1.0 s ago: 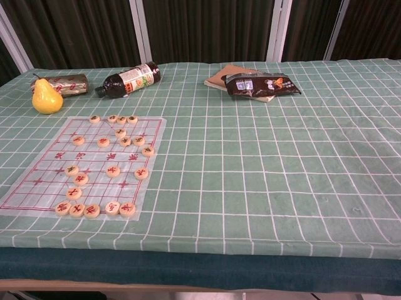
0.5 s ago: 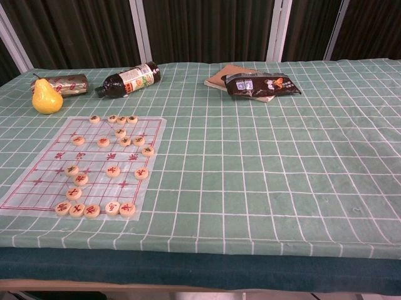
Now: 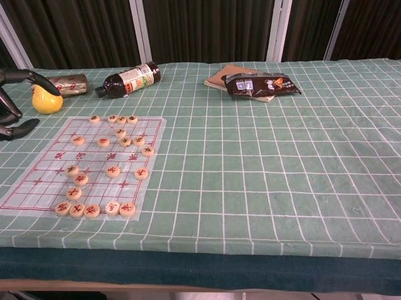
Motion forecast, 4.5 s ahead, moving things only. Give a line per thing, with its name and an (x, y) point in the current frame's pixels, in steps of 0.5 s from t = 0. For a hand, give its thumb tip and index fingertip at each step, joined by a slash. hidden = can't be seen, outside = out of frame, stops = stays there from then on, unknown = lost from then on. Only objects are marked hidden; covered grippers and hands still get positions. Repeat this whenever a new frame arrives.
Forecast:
round wooden Chinese chess piece with red character: (113, 171) (113, 171) (113, 171) (113, 171) (113, 171) (113, 169) (112, 165) (112, 161) (116, 159) (117, 159)
left robot hand: (39, 121)/(60, 94) (102, 144)/(118, 120) (114, 169)/(126, 150) (112, 171)/(120, 157) (112, 177)/(120, 164) (111, 174)/(118, 163) (111, 170)/(117, 159) (111, 167)/(116, 156) (113, 165)/(120, 152) (113, 155)/(125, 131)

